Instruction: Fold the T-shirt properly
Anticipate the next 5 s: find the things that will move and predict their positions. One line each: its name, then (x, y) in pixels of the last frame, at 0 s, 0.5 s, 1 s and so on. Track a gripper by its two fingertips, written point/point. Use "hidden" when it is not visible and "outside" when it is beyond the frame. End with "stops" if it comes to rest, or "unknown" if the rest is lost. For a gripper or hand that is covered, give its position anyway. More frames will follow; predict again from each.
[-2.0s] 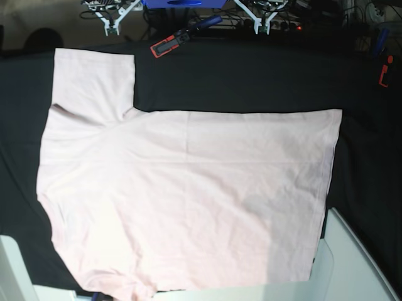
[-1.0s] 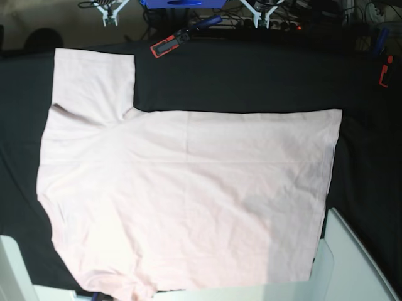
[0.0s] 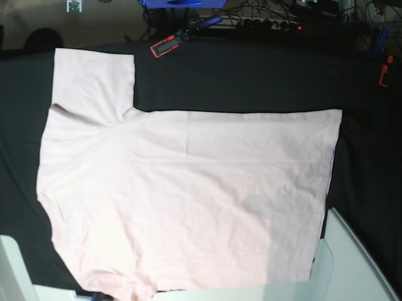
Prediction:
robot's left gripper: outside (331, 4)/(331, 4) (355, 53)/(355, 53) (369, 69)/(369, 69) (366, 68)/(366, 68) (366, 68)/(366, 68) (365, 68)/(365, 68) (365, 70)/(365, 70) (370, 71)/(351, 75) (357, 86)/(340, 94) (343, 88)/(330, 99)
robot's right gripper: outside (55, 3)/(55, 3) (30, 66)/(26, 65) (48, 74)/(25, 73) (58, 60)/(39, 55) (61, 61)/(42, 56) (76, 66)/(55, 62) (73, 67)/(65, 66) (69, 67)/(68, 66) stops

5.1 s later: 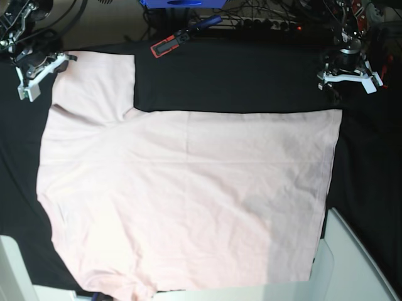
pale pink T-shirt: (178, 188) (178, 188) (178, 188) (178, 189) (178, 189) (177, 187) (176, 182) (177, 176) (180, 168) (180, 172) (176, 182)
robot's left gripper: (344, 92)/(330, 102) (339, 102)/(327, 114) (336, 113)/(325, 125) (336, 116)/(324, 128) (334, 125)/(327, 132) (317, 130)/(317, 130) (325, 125)/(325, 125) (325, 108)/(324, 108) (330, 99)/(329, 100) (338, 116)/(337, 116) (333, 126)/(332, 126)
robot's right gripper: (65, 65)/(64, 65) (66, 65)/(65, 65) (66, 65)/(65, 65) (70, 62)/(69, 62) (74, 69)/(73, 69) (74, 69)/(73, 69) (55, 66)/(54, 66) (30, 48)/(29, 48) (32, 60)/(31, 60) (24, 104)/(24, 104) (29, 134)/(28, 135)

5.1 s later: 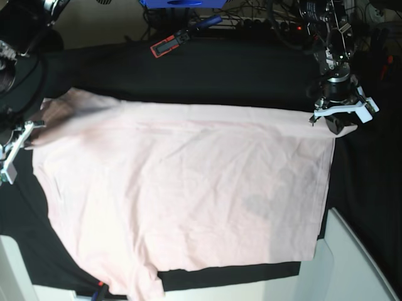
pale pink T-shirt: (175, 184) (176, 193) stops
robot's left gripper: (332, 129)/(332, 129) (320, 150)/(319, 150) (315, 158)/(315, 159) (314, 161)/(314, 162) (337, 166)/(323, 177) (344, 117)/(329, 126) (340, 111)/(334, 114) (337, 113)/(337, 113) (337, 113)/(336, 113) (337, 112)/(336, 113) (336, 109)/(336, 109)
robot's right gripper: (29, 138)/(28, 138) (25, 154)/(24, 154) (32, 169)/(31, 169) (44, 178)/(40, 178) (38, 168)/(19, 168) (71, 129)/(53, 129) (77, 128)/(60, 126) (71, 124)/(54, 122) (75, 119)/(68, 118) (80, 131)/(79, 131) (92, 176)/(91, 176)

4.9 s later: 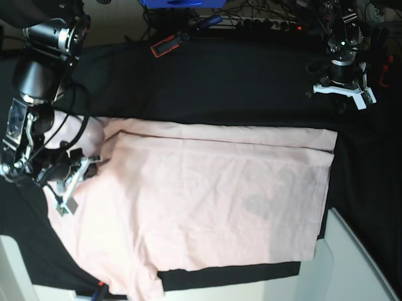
robot's left gripper: (336, 109)/(336, 109) (336, 107)/(336, 107) (336, 106)/(335, 107) (344, 106)/(330, 113) (346, 123)/(326, 135) (339, 143)/(320, 157) (315, 155)/(296, 168) (313, 164)/(296, 175) (303, 165)/(301, 166) (301, 171)/(299, 173) (315, 181)/(313, 183)
robot's right gripper: (93, 166)/(92, 166) (102, 183)/(101, 183) (111, 199)/(98, 200) (85, 168)/(63, 168) (90, 145)/(68, 146) (90, 140)/(68, 141) (90, 140)/(68, 141) (90, 140)/(68, 141) (90, 140)/(68, 141) (91, 136)/(69, 138) (92, 124)/(70, 125)

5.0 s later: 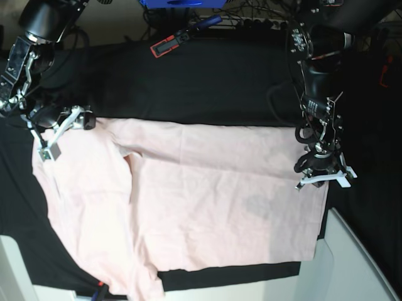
robot's left gripper: (315, 181)/(313, 183) (328, 148)/(317, 157) (329, 114)/(313, 125) (329, 115)/(313, 126) (333, 128)/(317, 140) (338, 127)/(325, 140) (341, 138)/(327, 151) (336, 134)/(323, 148) (318, 148)/(303, 160) (313, 148)/(307, 154) (310, 145)/(309, 146)
robot's right gripper: (92, 124)/(70, 125) (71, 129)/(49, 124) (58, 112)/(44, 100) (63, 132)/(51, 119) (65, 133)/(53, 120) (65, 133)/(53, 119) (66, 132)/(54, 119) (65, 132)/(53, 119) (66, 132)/(54, 119) (65, 125)/(58, 117) (63, 119)/(62, 118)

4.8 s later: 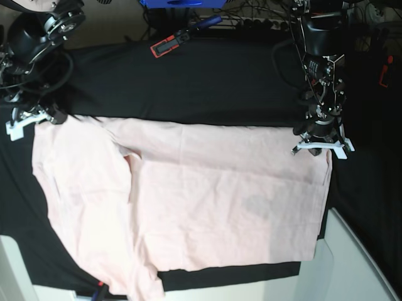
pale pink T-shirt: (175, 194) (175, 189) (176, 183) (180, 165) (182, 153) stops
robot's left gripper: (310, 150)/(309, 150) (309, 132)/(308, 132) (310, 128)/(309, 129) (323, 100)/(322, 101) (330, 86)/(330, 86) (340, 79)/(325, 89) (385, 68)/(374, 82) (400, 91)/(387, 105) (389, 97)/(372, 106) (385, 93)/(368, 103) (385, 92)/(368, 102)
robot's right gripper: (64, 119)/(63, 118) (62, 110)/(61, 110) (54, 103)/(53, 103) (55, 84)/(54, 84) (59, 65)/(58, 64) (69, 72)/(56, 63) (38, 59)/(24, 49) (36, 110)/(16, 112) (79, 138)/(59, 142) (77, 130)/(58, 132) (70, 131)/(66, 131)

